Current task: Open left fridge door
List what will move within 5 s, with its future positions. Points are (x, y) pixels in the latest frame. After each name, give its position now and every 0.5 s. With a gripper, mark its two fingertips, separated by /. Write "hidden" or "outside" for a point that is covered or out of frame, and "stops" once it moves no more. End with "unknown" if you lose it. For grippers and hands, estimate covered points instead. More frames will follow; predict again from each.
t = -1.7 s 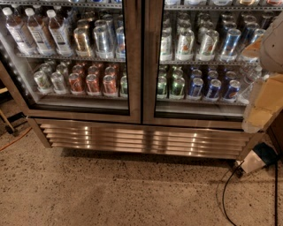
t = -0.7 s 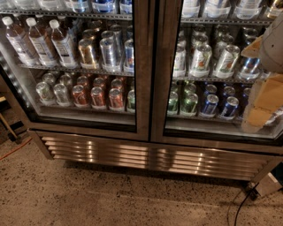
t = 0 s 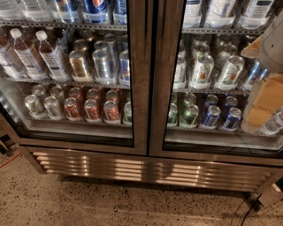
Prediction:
robot gripper: (242, 53)/(249, 130) (240, 54)/(246, 130) (227, 70)/(238, 134) (211, 85)/(227, 137) (198, 80)/(215, 131) (194, 89)/(215, 136) (195, 98)/(224, 146) (198, 99)/(229, 150) (200, 96)/(224, 143) (203, 95)/(223, 138) (202, 81)/(220, 131)

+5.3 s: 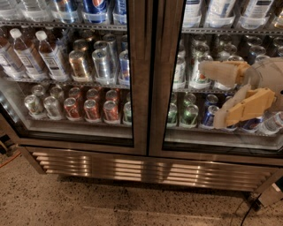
steel-framed glass fridge door: (77, 74) (77, 74) (77, 74) (77, 74) (77, 74) (77, 74) (77, 74) (88, 74) (102, 74) (111, 74) (111, 74)
robot gripper: (200, 67)/(216, 124) (198, 66)/(217, 125) (195, 64)/(221, 126) (191, 53)/(209, 112) (186, 41)/(198, 97) (179, 31)/(183, 84) (165, 23)/(161, 74) (169, 26)/(160, 72) (173, 26)/(161, 70) (176, 26)/(159, 65) (176, 26)/(152, 52)

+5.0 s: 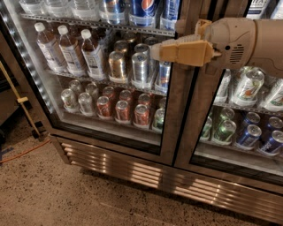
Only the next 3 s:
steel-framed glass fridge door: (111, 74) (108, 74) (96, 74) (78, 74) (61, 74) (93, 78) (119, 83)
robot gripper: (176, 26)/(152, 52) (160, 33)/(153, 44) (155, 35)/(153, 42) stops

